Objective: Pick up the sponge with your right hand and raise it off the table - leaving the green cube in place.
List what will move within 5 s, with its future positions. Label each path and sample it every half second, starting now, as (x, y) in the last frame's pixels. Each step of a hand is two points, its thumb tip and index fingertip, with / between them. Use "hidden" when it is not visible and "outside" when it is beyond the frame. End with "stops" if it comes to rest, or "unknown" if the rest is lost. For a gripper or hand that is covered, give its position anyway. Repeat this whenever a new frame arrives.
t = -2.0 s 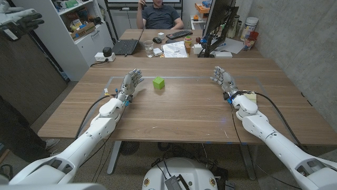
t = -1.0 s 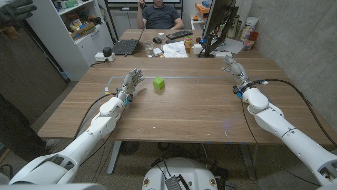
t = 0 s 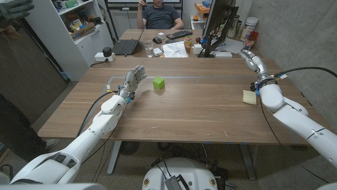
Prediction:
right robot hand: (238, 52)/(242, 50) (244, 53)/(252, 50) (247, 57)/(258, 51) (249, 62)/(261, 54) (249, 68)/(261, 60) (248, 75)/(260, 66) (245, 81)/(257, 72) (243, 86)/(253, 76) (241, 90)/(251, 80) (240, 94)/(249, 84) (240, 97)/(248, 88)
gloved human hand on the left: (16, 2)/(29, 1) (15, 2)/(27, 1) (14, 4)/(25, 3) (13, 6)/(24, 5) stops
gloved human hand on the right: (23, 3)/(33, 2) (20, 4)/(29, 2) (20, 7)/(28, 5) (23, 11)/(31, 9) (26, 19)/(37, 18) (30, 28)/(42, 27) (33, 34)/(47, 34) (35, 39)/(49, 40) (37, 43)/(50, 43) (38, 48)/(52, 48) (39, 52)/(53, 51)

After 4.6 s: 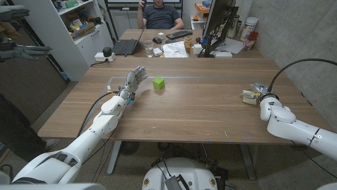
pale yellow sponge: (250, 97) (250, 97) (251, 98) (252, 99) (251, 97) (251, 91) (251, 85) (251, 78) (252, 72) (254, 65) (255, 60)
right robot hand: (240, 94)/(249, 85) (240, 97)/(247, 88) (243, 96)/(246, 89) (245, 96)/(245, 90) (247, 94)/(244, 89) (248, 87)/(245, 81) (248, 81)/(244, 74) (249, 74)/(245, 67) (250, 67)/(246, 60) (252, 59)/(247, 54) (255, 51)/(250, 47)
gloved human hand on the right: (38, 50)/(52, 49) (39, 52)/(53, 51) (40, 54)/(52, 55) (38, 51)/(45, 56) (34, 45)/(36, 50) (30, 35)/(32, 41) (25, 27)/(29, 33) (21, 19)/(24, 25) (19, 15)/(23, 20) (17, 12)/(23, 16) (16, 11)/(22, 13)

